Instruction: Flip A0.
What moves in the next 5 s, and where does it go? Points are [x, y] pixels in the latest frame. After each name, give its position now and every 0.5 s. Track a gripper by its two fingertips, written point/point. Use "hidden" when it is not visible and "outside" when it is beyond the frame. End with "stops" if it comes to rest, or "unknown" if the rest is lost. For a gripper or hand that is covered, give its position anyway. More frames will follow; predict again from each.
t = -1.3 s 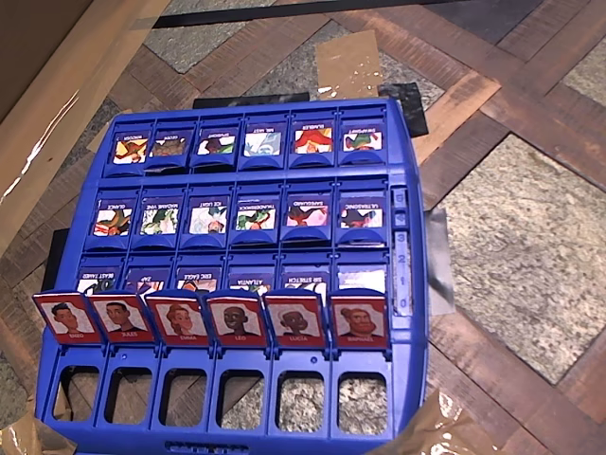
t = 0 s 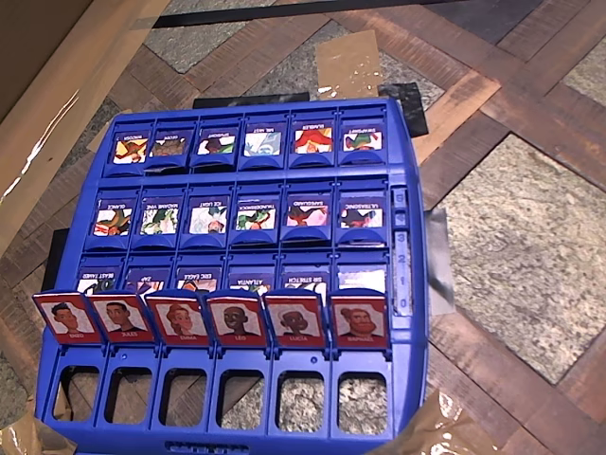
red robot gripper: outside outside outside outside outside outside outside [57, 180]/[51, 175] [123, 312]/[116, 304] [69, 279]/[63, 271] [26, 252]/[21, 244]

